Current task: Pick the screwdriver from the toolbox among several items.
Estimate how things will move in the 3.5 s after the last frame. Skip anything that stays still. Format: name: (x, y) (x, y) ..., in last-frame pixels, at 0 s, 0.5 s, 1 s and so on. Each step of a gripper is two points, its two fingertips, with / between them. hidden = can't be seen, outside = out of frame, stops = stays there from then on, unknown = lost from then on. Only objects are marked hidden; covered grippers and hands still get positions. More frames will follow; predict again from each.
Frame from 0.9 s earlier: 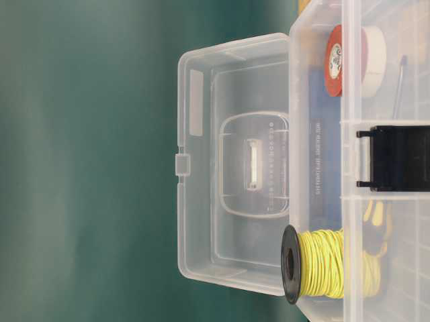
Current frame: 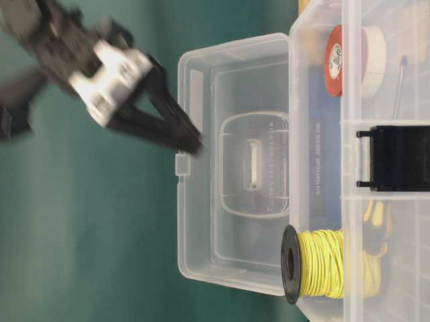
yellow and black screwdriver: (385, 173) (385, 174) (382, 175) (380, 179) (387, 191) (392, 200) hidden hidden
black robot gripper: (204, 142)/(200, 152) (307, 172)/(302, 182) (372, 189)/(368, 201) (385, 190)/(381, 204) (402, 197)/(396, 213) (406, 200)/(398, 217) (364, 185)/(357, 202) (322, 170)/(315, 186)

